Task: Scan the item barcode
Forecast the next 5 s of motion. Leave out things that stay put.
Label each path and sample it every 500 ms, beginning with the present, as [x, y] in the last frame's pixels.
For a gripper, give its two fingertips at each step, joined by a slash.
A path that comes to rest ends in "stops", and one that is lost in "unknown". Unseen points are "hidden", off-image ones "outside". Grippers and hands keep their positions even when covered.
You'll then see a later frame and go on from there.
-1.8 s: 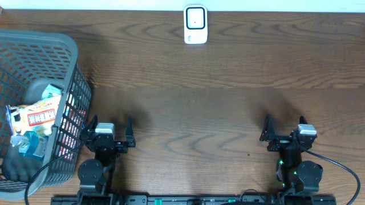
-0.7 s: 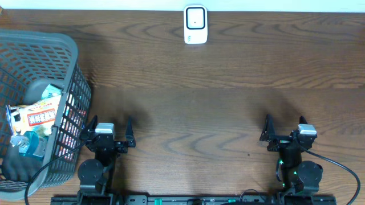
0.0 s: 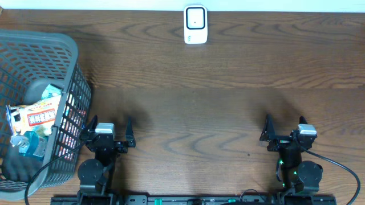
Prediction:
robot's left gripper: [97, 117]/[128, 118] [97, 117]/[128, 118] [97, 117]/[128, 118] [97, 117]/[128, 118] [98, 116]/[129, 118] [107, 107]/[138, 117] [97, 78]/[133, 87] [56, 71]/[101, 69] outside/[6, 89] outside/[10, 103] outside/[16, 114]

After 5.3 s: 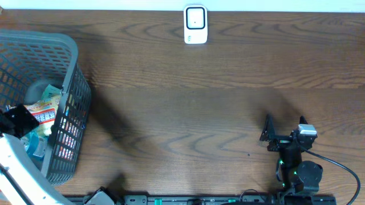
blue mouthwash bottle: [31, 145] [31, 145] [31, 145] [31, 145] [76, 113] [120, 81] [164, 49] [192, 75] [220, 100] [227, 106] [236, 115]
robot's left gripper: outside/[24, 122] [7, 148]/[39, 129] [21, 155]/[47, 137] [29, 148]/[39, 141] [1, 126]/[10, 116] outside/[3, 30] [156, 50]/[165, 48] [203, 85]/[211, 86] [215, 95]/[223, 97] [208, 98]/[226, 102] [178, 95]/[202, 101]

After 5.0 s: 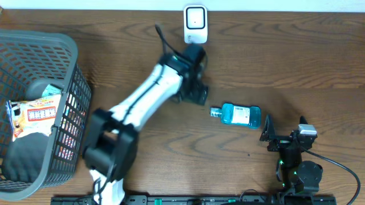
large cream snack bag: [35, 116] hidden [35, 116] [35, 116] [35, 114] [37, 99] [63, 65] [98, 44] [173, 79] [181, 90] [190, 102]
robot's left gripper: [178, 95]/[202, 101] [30, 31]/[78, 23] [14, 129]/[25, 98] [38, 129]/[42, 103] [47, 123]/[47, 119] [4, 90]/[4, 89] outside [112, 41]/[113, 41] [168, 78]/[169, 78] [187, 100]/[194, 100] [184, 81]/[188, 81]

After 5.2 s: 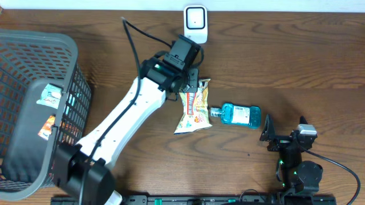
robot's left gripper: [186, 82]/[187, 82] [186, 107]/[186, 107] [183, 108]/[184, 108] [195, 98]/[196, 98] [189, 116]/[190, 116] [99, 39]/[140, 33] outside/[10, 99] [35, 140]/[53, 116] [43, 143]/[61, 121] [48, 138]/[56, 128] outside/[4, 77]

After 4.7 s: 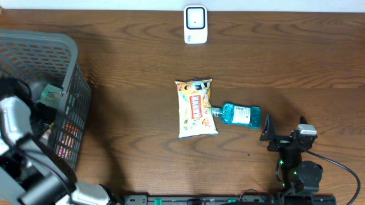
small orange packet: [46, 125] hidden [154, 84] [165, 105] [169, 112] stops
mint green wipes packet: [52, 97] [52, 97] [52, 97] [52, 97] [52, 97] hidden [52, 97] [52, 97] [52, 97] [38, 89] [13, 70]
robot's left gripper: [40, 133]/[49, 122] [10, 68]/[18, 54] [136, 84]/[149, 80] [161, 109]/[171, 101] [159, 95]/[182, 79] [34, 60]/[70, 38] [10, 113]/[20, 80] [39, 113]/[53, 88] [50, 116]/[63, 95] [57, 108]/[58, 107] outside

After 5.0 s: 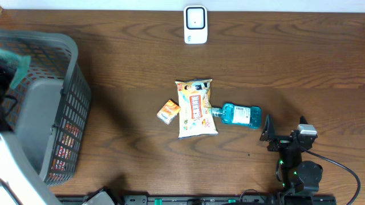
mint green wipes packet: [10, 67] [127, 56] [201, 87] [237, 83] [234, 84] [232, 85] stops
robot's left gripper: outside [128, 61]/[130, 60] [198, 89]/[200, 89] [236, 83]/[237, 83] [225, 86]/[243, 87] [180, 40]/[212, 44] [29, 55]/[61, 30] [14, 124]/[14, 87] [30, 139]/[28, 109] [38, 138]/[37, 110] [46, 141]/[41, 115]

